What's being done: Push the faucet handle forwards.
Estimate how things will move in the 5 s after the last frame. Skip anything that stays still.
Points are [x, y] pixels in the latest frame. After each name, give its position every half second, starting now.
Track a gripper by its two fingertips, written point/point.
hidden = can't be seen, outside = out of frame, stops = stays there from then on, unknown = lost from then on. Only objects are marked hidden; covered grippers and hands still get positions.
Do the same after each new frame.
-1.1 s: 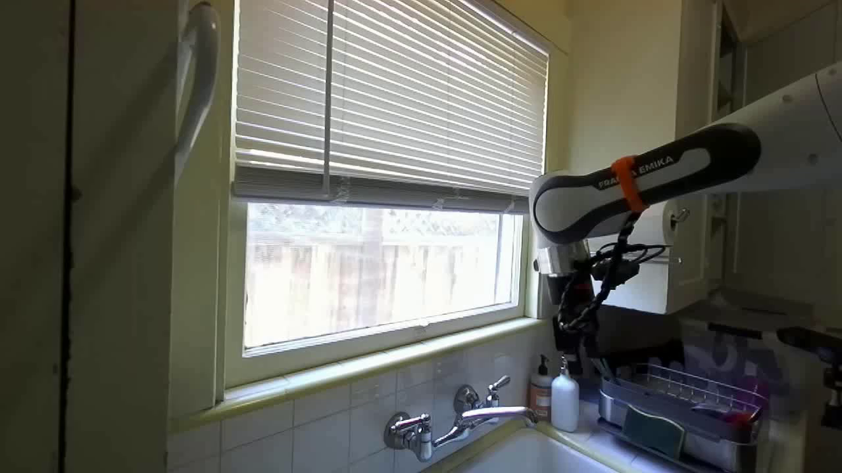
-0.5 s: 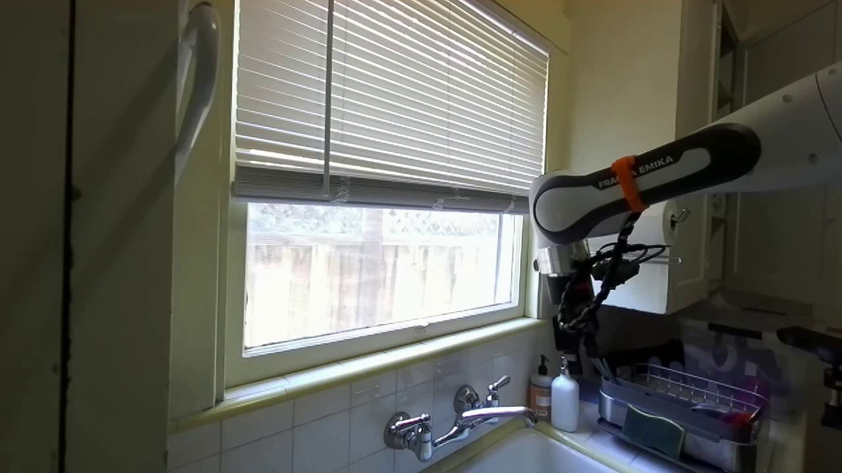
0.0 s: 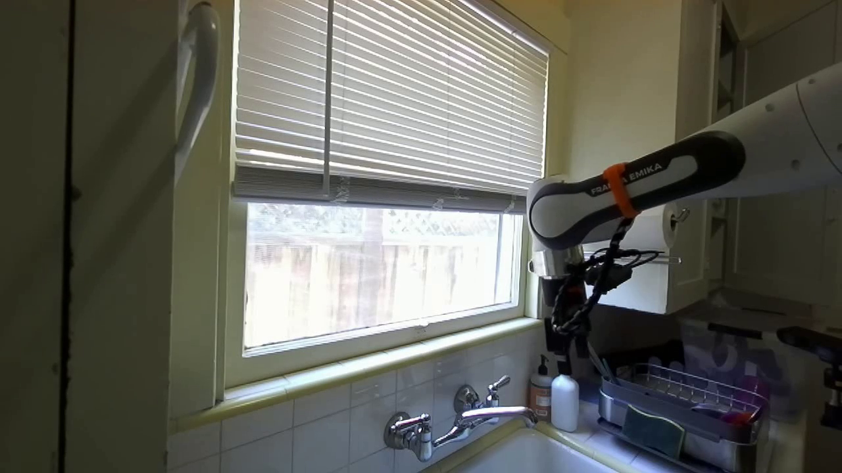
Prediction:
gripper: [585, 358]/[569, 374] [539, 369]/[522, 382] [509, 369]/[502, 373] [502, 373]/[501, 373] [497, 374]/[496, 374] [498, 376]/[498, 376] [509, 380]/[509, 381] [529, 387]/[529, 387] [547, 377]/[542, 378] [563, 352]/[539, 356] [559, 334]/[527, 336]

